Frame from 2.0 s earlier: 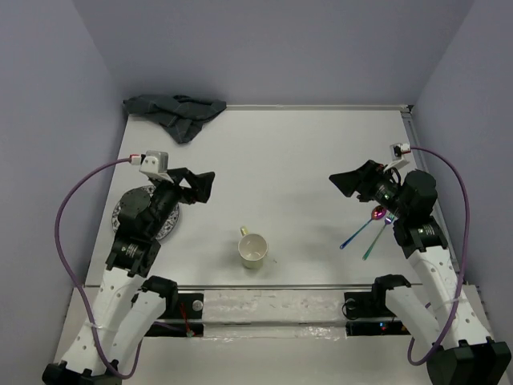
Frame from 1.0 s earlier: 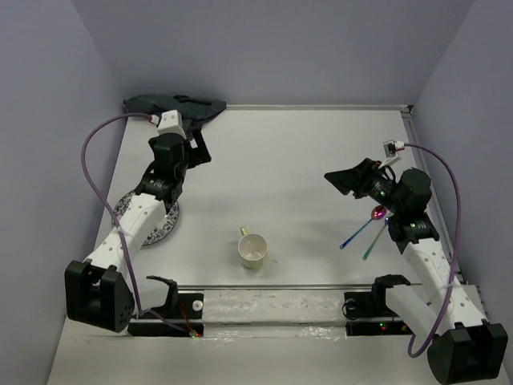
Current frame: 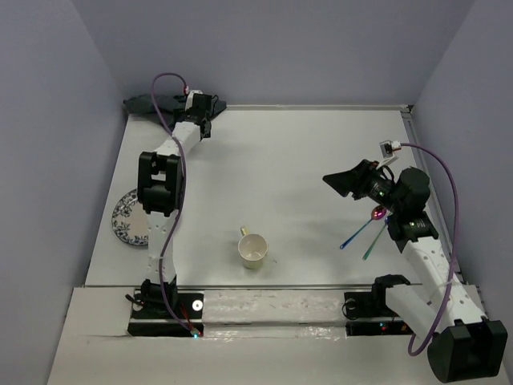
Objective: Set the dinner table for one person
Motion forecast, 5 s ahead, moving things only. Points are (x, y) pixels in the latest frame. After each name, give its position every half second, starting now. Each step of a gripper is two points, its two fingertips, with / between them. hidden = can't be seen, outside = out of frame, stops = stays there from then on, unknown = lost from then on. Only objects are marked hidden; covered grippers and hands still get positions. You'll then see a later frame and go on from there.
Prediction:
dark checked cloth placemat: (176, 114) (176, 114) (221, 129) (260, 145) (268, 164) (268, 164) (268, 164) (268, 164) (267, 162) (269, 163) (277, 171)
robot's left gripper: (179, 135)/(198, 134) (186, 135)/(186, 135) (211, 132)/(211, 132) (243, 134)/(243, 134) (229, 190)/(240, 185) (247, 171)/(260, 171) (256, 190)/(270, 194) (255, 193)/(264, 197) (253, 190)/(253, 190) (247, 186)/(247, 186) (242, 189)/(249, 189)
robot's right gripper: (323, 177)/(332, 176) (320, 180)/(329, 180) (319, 181)/(327, 181) (324, 172)/(337, 178) (323, 182)/(338, 191) (320, 183)/(336, 195) (314, 173)/(326, 185) (315, 176)/(320, 180) (318, 175)/(318, 175) (318, 173)/(318, 173) (331, 178)/(331, 178)

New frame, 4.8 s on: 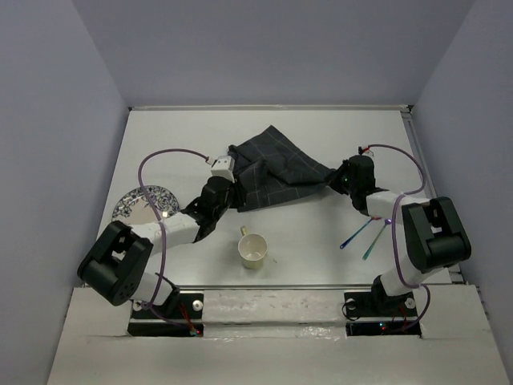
dark checked cloth placemat: (276, 171) (278, 171) (280, 171) (279, 168) (276, 164) (273, 155) (277, 159) (275, 129) (270, 134) (270, 162) (271, 174)
robot's left gripper: (240, 189)/(247, 189) (259, 190)/(271, 193) (255, 195)/(262, 197) (246, 179)/(246, 179) (211, 161)/(211, 161) (196, 134)/(196, 134) (189, 121)/(189, 121) (197, 92)/(197, 92) (201, 128)/(201, 128) (208, 182)/(208, 182) (194, 188)/(206, 179)
robot's right gripper: (327, 178)/(327, 178) (332, 180)/(332, 180) (331, 181)/(331, 181) (329, 180)/(329, 180) (336, 169)/(336, 169) (350, 126)/(350, 126) (361, 102)/(361, 102) (334, 92)/(334, 92) (340, 118)/(340, 118) (330, 188)/(330, 188) (327, 192)/(342, 199)

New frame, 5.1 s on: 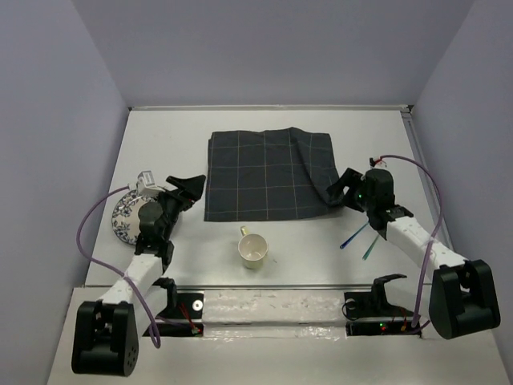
robot's left gripper: (190, 185)/(203, 176) (209, 193)/(226, 187) (210, 196)/(229, 191) (209, 197)/(229, 193) (212, 201)/(231, 197) (212, 204)/(232, 199) (212, 205)/(233, 200) (212, 206)/(232, 201) (212, 206)/(232, 201) (210, 205)/(230, 200) (205, 194)/(226, 190)
robot's right gripper: (328, 188)/(344, 196) (333, 191)/(334, 191) (328, 146)/(332, 147) (333, 142)/(336, 143) (331, 138)/(334, 139) (330, 137)/(333, 138) (330, 136)/(330, 136) (331, 135)/(331, 135) (332, 126)/(332, 126) (337, 123)/(337, 123) (331, 123)/(340, 126)

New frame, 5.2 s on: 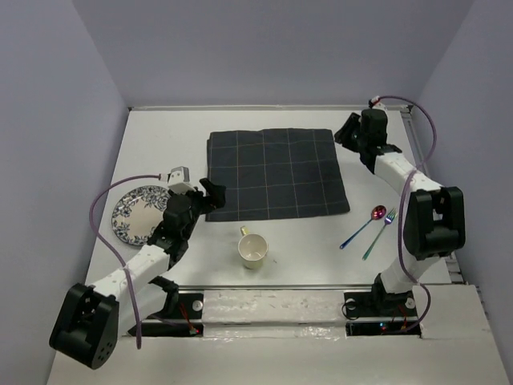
pale green mug: (252, 249) (252, 249) (252, 249) (252, 249) (252, 249) (256, 241) (281, 191) (323, 128) (323, 134) stops
robot's left gripper: (202, 191)/(224, 186) (209, 190)/(229, 187) (194, 171)/(215, 173) (175, 172)/(202, 175) (161, 173)/(190, 174) stops
robot's right gripper: (337, 135)/(344, 138) (342, 192)/(347, 196) (343, 206)/(346, 208) (340, 189)/(349, 194) (258, 230)/(275, 222) (262, 241)/(264, 240) (305, 170)/(305, 170) (337, 126)/(337, 126) (336, 129)/(336, 129) (337, 131)/(337, 131) (331, 126)/(343, 130)

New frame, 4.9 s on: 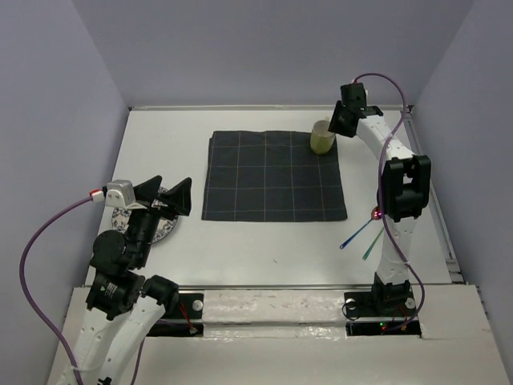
blue floral plate: (145, 216) (145, 216) (145, 216) (145, 216) (150, 216) (180, 206) (258, 166) (271, 175) (274, 179) stops
robot's left gripper: (161, 175)/(189, 177) (154, 174)/(183, 174) (144, 176)/(173, 172) (144, 176)/(172, 172) (142, 177)/(170, 174) (139, 179)/(167, 175) (142, 178)/(171, 176) (146, 178)/(174, 177) (147, 178)/(175, 177) (150, 180)/(177, 182) (151, 182)/(178, 187)
robot's right gripper: (333, 130)/(342, 133) (275, 131)/(287, 132) (185, 208)/(196, 207) (168, 209)/(176, 211) (171, 212)/(171, 212) (201, 198)/(201, 198) (291, 175)/(291, 175) (297, 177)/(297, 177) (292, 172)/(306, 182) (347, 199)/(353, 204) (359, 219)/(369, 228)

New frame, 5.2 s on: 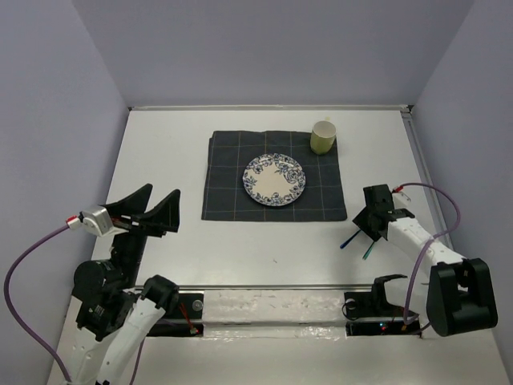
iridescent blue-handled spoon: (365, 225) (364, 223) (362, 218) (354, 200) (333, 189) (320, 185) (316, 181) stops
robot's right gripper: (359, 223)/(369, 231) (363, 222)/(365, 224) (363, 218)/(363, 218) (367, 191)/(367, 191) (330, 186)/(330, 186) (320, 180)/(320, 180) (316, 179)/(316, 179) (316, 177)/(316, 177) (314, 176)/(317, 177) (334, 175)/(343, 178) (374, 216)/(384, 229)

